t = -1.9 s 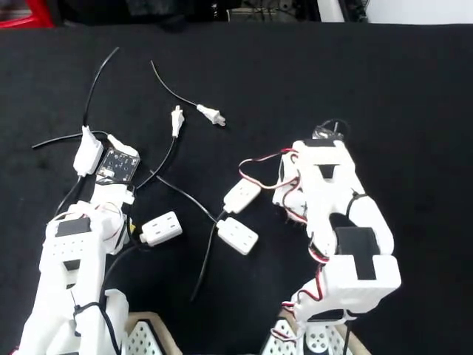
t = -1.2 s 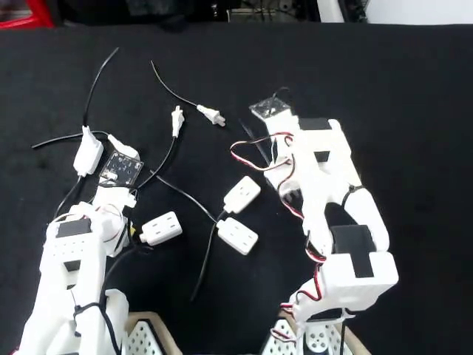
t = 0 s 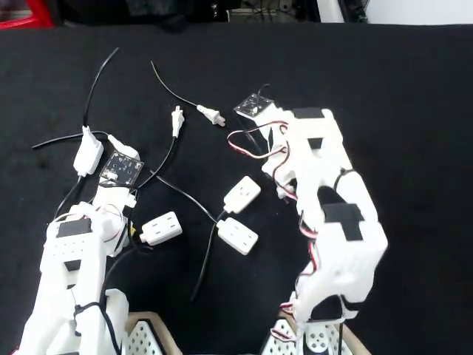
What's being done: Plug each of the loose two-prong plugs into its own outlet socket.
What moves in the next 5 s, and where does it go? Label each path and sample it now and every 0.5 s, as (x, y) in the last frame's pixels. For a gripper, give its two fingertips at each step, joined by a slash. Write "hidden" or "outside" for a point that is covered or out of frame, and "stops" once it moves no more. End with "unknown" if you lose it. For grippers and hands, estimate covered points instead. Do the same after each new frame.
white two-prong plug with black cord: (275, 172) (277, 177) (279, 182) (275, 179) (271, 177) (257, 157) (213, 158) (178, 181) (171, 193) (174, 196) (177, 203)
left gripper: (136, 227)/(123, 219) (136, 227)/(123, 219) (136, 227)/(123, 219) (136, 227)/(123, 219) (136, 227)/(123, 219) (136, 227)/(123, 219) (144, 224)/(130, 215) (155, 206)/(141, 199) (158, 189)/(145, 186) (157, 180)/(146, 181) (147, 188)/(137, 189)
right gripper: (271, 178)/(282, 170) (273, 183)/(283, 175) (275, 187)/(285, 179) (271, 184)/(281, 176) (267, 183)/(277, 175) (252, 161)/(263, 154) (206, 162)/(219, 153) (170, 184)/(185, 174) (164, 193)/(178, 184) (167, 196)/(178, 187) (171, 203)/(182, 194)

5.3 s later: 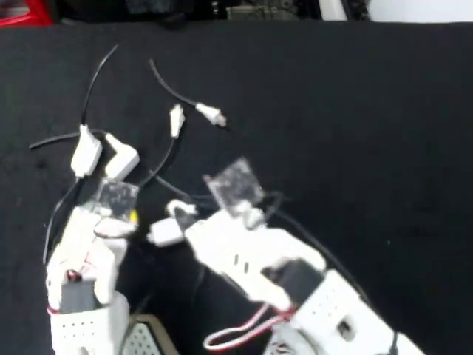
white two-prong plug with black cord: (180, 209) (192, 206) (196, 202) (204, 202) (210, 204) (206, 207) (195, 212) (183, 217) (176, 206) (192, 169) (191, 170)
white outlet socket with black cord: (169, 231) (169, 231) (171, 233) (172, 234) (172, 234) (171, 237) (168, 244) (165, 251) (167, 248) stops
left gripper: (135, 210)/(124, 206) (112, 228)/(102, 224) (113, 227)/(103, 224) (113, 227)/(103, 223) (113, 227)/(103, 223) (113, 227)/(103, 223) (113, 227)/(103, 223) (113, 227)/(103, 223) (113, 227)/(103, 223) (125, 215)/(115, 211) (142, 205)/(129, 196)
right gripper: (175, 210)/(186, 202) (187, 210)/(197, 201) (191, 207)/(202, 198) (199, 207)/(209, 198) (204, 209)/(215, 200) (201, 211)/(211, 202) (190, 216)/(200, 208) (178, 222)/(188, 213) (169, 210)/(181, 200) (182, 170)/(199, 162) (179, 169)/(195, 161)

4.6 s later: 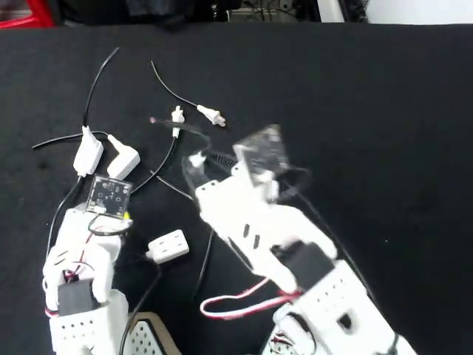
white two-prong plug with black cord: (197, 160) (190, 173) (184, 185) (184, 189) (220, 179) (277, 158) (294, 153) stops
white outlet socket with black cord: (168, 247) (168, 247) (168, 247) (168, 247) (168, 247) (168, 247) (167, 248) (165, 250) (164, 248) (163, 247) (164, 232)
left gripper: (128, 212)/(117, 208) (145, 204)/(132, 193) (163, 196)/(146, 178) (174, 189)/(145, 179) (169, 236)/(147, 216) (171, 256)/(151, 235) (177, 246)/(157, 227) (181, 241)/(160, 222) (179, 248)/(160, 228) (176, 255)/(159, 233) (177, 239)/(157, 220)
right gripper: (186, 160)/(203, 153) (178, 171)/(193, 163) (170, 182)/(183, 173) (172, 187)/(184, 178) (210, 180)/(223, 171) (271, 160)/(284, 156) (287, 155)/(301, 152) stops

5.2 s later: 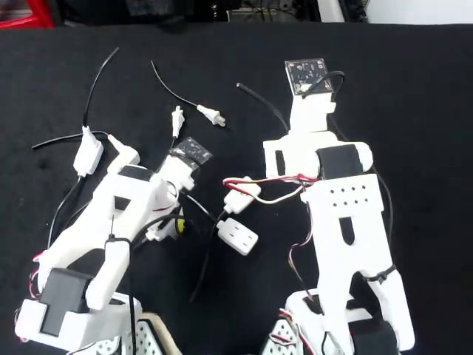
white two-prong plug with black cord: (295, 153) (278, 158) (197, 207) (191, 207) (186, 208) (181, 208) (178, 206) (175, 206) (173, 208) (173, 211) (176, 213)
left gripper: (178, 231)/(157, 213) (177, 210)/(143, 192) (120, 212)/(83, 205) (121, 215)/(85, 209) (122, 218)/(87, 214) (123, 220)/(89, 217) (123, 220)/(89, 217) (123, 220)/(89, 217) (123, 220)/(89, 217) (124, 221)/(89, 218) (134, 228)/(98, 220)
right gripper: (288, 155)/(302, 152) (271, 160)/(285, 155) (191, 212)/(202, 203) (186, 212)/(196, 203) (181, 212)/(191, 203) (176, 212)/(186, 203) (173, 211)/(183, 202) (170, 211)/(180, 202) (168, 212)/(179, 203) (173, 216)/(188, 202) (213, 204)/(233, 185)

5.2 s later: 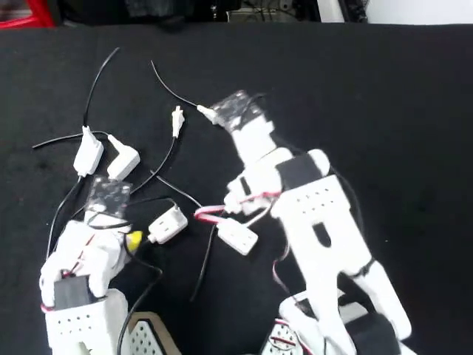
white two-prong plug with black cord: (177, 213) (177, 213) (173, 206) (144, 170) (129, 163) (115, 158) (102, 152) (92, 141) (103, 146) (114, 151) (115, 152)
white outlet socket with black cord: (168, 225) (168, 225) (164, 222) (130, 191) (115, 181) (102, 172) (91, 165) (93, 167) (96, 168) stops
left gripper: (142, 232)/(105, 221) (174, 248)/(146, 220) (175, 235)/(156, 213) (141, 205)/(121, 188) (127, 192)/(105, 178) (113, 180)/(92, 169) (101, 167)/(78, 158) (103, 156)/(73, 150) (155, 201)/(134, 184) (207, 246)/(196, 218) (222, 260)/(223, 228)
right gripper: (236, 190)/(258, 173) (262, 169)/(285, 158) (256, 167)/(279, 157) (256, 167)/(279, 157) (256, 167)/(279, 157) (256, 167)/(279, 157) (256, 167)/(279, 157) (261, 166)/(284, 157) (297, 160)/(321, 155) (334, 154)/(358, 154) (363, 160)/(388, 163)

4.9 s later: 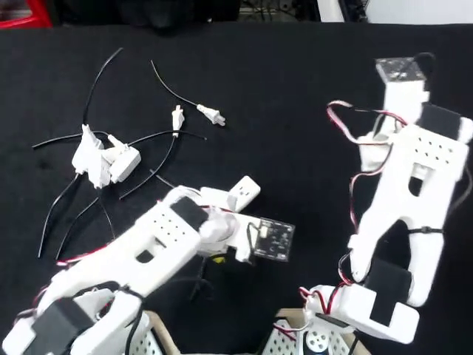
white two-prong plug with black cord: (115, 152) (115, 152) (115, 152) (115, 152) (115, 152) (115, 152) (113, 151) (109, 148) stops
white outlet socket with black cord: (237, 236) (237, 236) (231, 233) (190, 217) (165, 211) (162, 222) (161, 229) stops
left gripper: (221, 261)/(221, 229) (230, 256)/(235, 223) (228, 248)/(231, 221) (195, 231)/(185, 207) (175, 227)/(155, 202) (177, 244)/(149, 210) (173, 253)/(140, 216) (160, 253)/(128, 219) (154, 252)/(122, 220) stops
right gripper: (362, 160)/(387, 163) (371, 160)/(395, 164) (371, 160)/(395, 164) (354, 155)/(378, 157) (318, 153)/(342, 150) (255, 153)/(276, 142) (212, 149)/(231, 133) (199, 138)/(218, 122) (195, 130)/(213, 115) (201, 127)/(217, 114) (203, 125)/(217, 112)

